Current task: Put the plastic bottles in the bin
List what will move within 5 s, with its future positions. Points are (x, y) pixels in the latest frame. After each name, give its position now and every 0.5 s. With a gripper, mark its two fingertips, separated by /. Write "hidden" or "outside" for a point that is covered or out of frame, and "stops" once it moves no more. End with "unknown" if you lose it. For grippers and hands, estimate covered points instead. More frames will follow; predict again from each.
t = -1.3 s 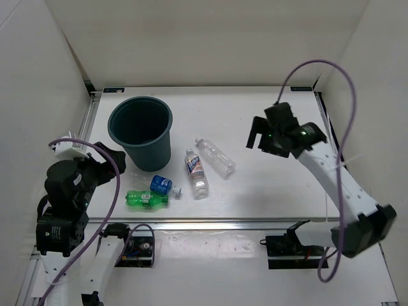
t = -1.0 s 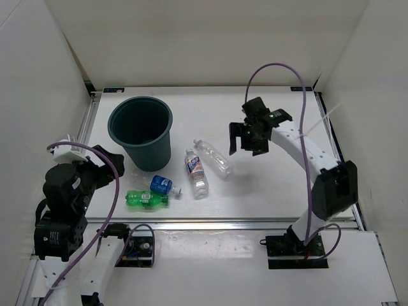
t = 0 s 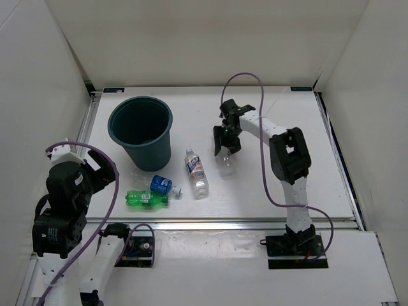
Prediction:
clear unlabelled bottle: (224, 157) (183, 104) (138, 133) (143, 138) (145, 138) (145, 138) (145, 138) hidden hidden hidden hidden
clear bottle with orange and blue label: (196, 173) (196, 173) (196, 173) (196, 173) (196, 173) (202, 169) (188, 106) (152, 98) (135, 120) (135, 119) (139, 117)
green bottle: (146, 199) (146, 199) (146, 199) (146, 199) (146, 199) (146, 199) (146, 199) (146, 199) (146, 199) (147, 199) (138, 179)
robot's left gripper: (88, 175)/(113, 162) (96, 179)/(116, 163) (104, 177)/(124, 161) (109, 192)/(124, 174) (110, 194)/(124, 174) (109, 200)/(122, 179) (112, 206)/(121, 185) (116, 193)/(132, 174) (131, 199)/(142, 180) (141, 209)/(146, 187) (140, 200)/(143, 185)
robot's right gripper: (216, 154)/(228, 155) (176, 60)/(188, 60) (133, 115)/(151, 108) (218, 101)/(237, 105) (195, 164)/(212, 164) (188, 165)/(200, 166) (186, 77)/(200, 78) (145, 86)/(157, 83) (183, 85)/(195, 78) (198, 105)/(212, 101) (214, 102)/(229, 99)

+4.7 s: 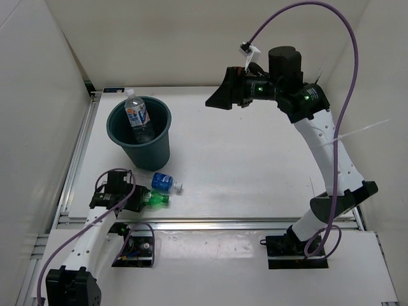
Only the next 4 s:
green bottle: (148, 199) (132, 168) (133, 147) hidden hidden hidden hidden hidden hidden
clear bottle with blue label: (157, 181) (157, 178) (157, 181) (158, 183) (157, 181) (160, 183) (152, 165) (131, 122) (120, 99)
robot's left gripper: (145, 203)/(148, 191) (127, 174)/(128, 158) (114, 117)/(128, 96) (114, 171)/(121, 150) (148, 196)/(149, 174) (153, 193)/(154, 178) (150, 184)/(148, 169) (118, 124)/(120, 106) (106, 126)/(123, 107)
robot's right gripper: (206, 103)/(220, 99) (215, 103)/(229, 102) (214, 104)/(228, 102) (222, 108)/(237, 108) (225, 111)/(240, 110) (235, 109)/(251, 108) (235, 111)/(251, 110) (232, 113)/(247, 114) (235, 116)/(252, 116)

